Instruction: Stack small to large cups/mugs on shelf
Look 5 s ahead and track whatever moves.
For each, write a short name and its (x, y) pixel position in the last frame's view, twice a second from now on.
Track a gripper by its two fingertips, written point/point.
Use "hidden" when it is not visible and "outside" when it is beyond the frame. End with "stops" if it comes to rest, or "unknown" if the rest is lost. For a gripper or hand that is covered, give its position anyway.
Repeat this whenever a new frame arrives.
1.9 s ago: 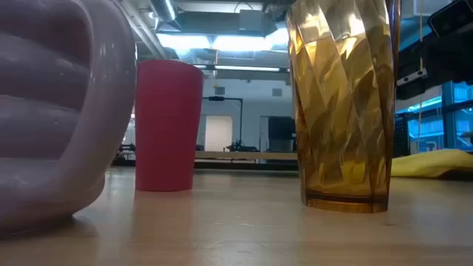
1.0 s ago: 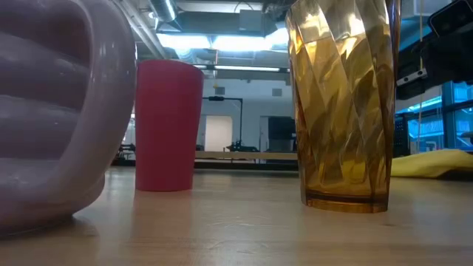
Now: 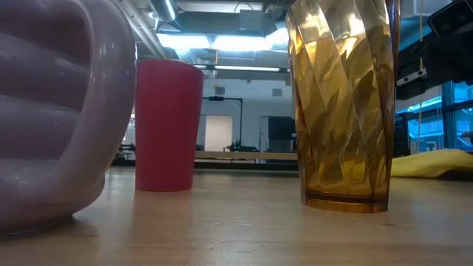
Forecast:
robot's right gripper: (429, 46)/(425, 49) (429, 46)/(425, 49) outside outside outside outside outside outside outside outside outside

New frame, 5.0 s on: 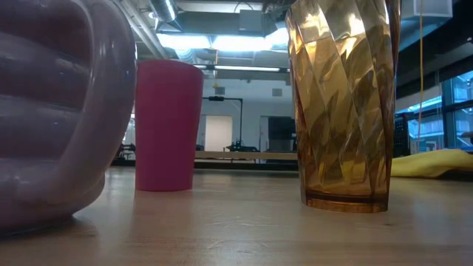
robot's right gripper: outside outside outside outside outside outside (422, 45)/(422, 45) (330, 59)/(330, 59) (313, 87)/(313, 87) (312, 114)/(312, 114) (313, 113)/(313, 113)

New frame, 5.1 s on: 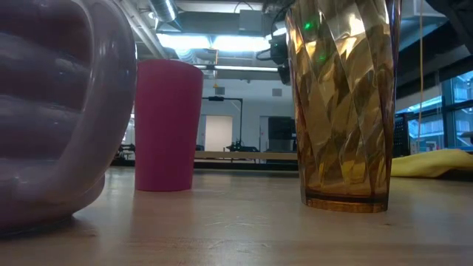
robot's right gripper: (314, 114)/(314, 114) (312, 116)/(312, 116) (312, 116)/(312, 116) (312, 118)/(312, 118) (317, 117)/(317, 117) (315, 116)/(316, 116) (315, 116)/(316, 117) (315, 116)/(315, 117) (298, 109)/(298, 109) (306, 106)/(306, 107) (313, 119)/(312, 119)

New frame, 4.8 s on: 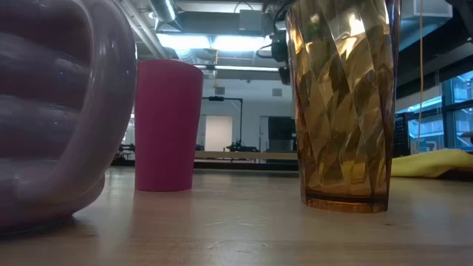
robot's right gripper: (313, 118)/(313, 119) (311, 119)/(311, 119) (321, 129)/(321, 129) (309, 122)/(309, 123) (310, 112)/(309, 112) (312, 116)/(311, 116) (305, 108)/(305, 108) (306, 117)/(306, 117) (305, 122)/(305, 122) (319, 121)/(319, 121) (323, 121)/(323, 121)

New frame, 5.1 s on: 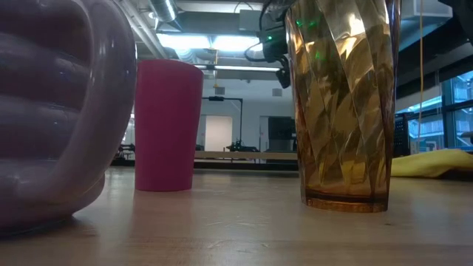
robot's right gripper: (324, 120)/(324, 120) (292, 100)/(292, 102) outside outside outside outside (320, 19)/(317, 33) (328, 18)/(323, 34) (325, 31)/(320, 45) (331, 48)/(326, 60) (324, 48)/(320, 60)

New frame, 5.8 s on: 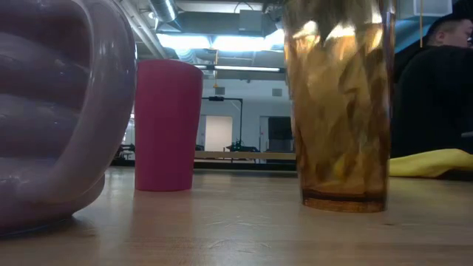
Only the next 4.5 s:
amber faceted tumbler: (341, 98) (290, 73) (245, 73) (224, 81) (230, 93) (237, 104) (241, 108) (245, 112) stops
robot's right gripper: (319, 53)/(318, 55) (289, 33)/(288, 34) (247, 32)/(247, 33) (243, 59)/(244, 59) (252, 77)/(253, 77) (257, 81)/(258, 81) (265, 88)/(266, 88) (260, 87)/(263, 88) (260, 87)/(264, 88) (251, 67)/(254, 69)

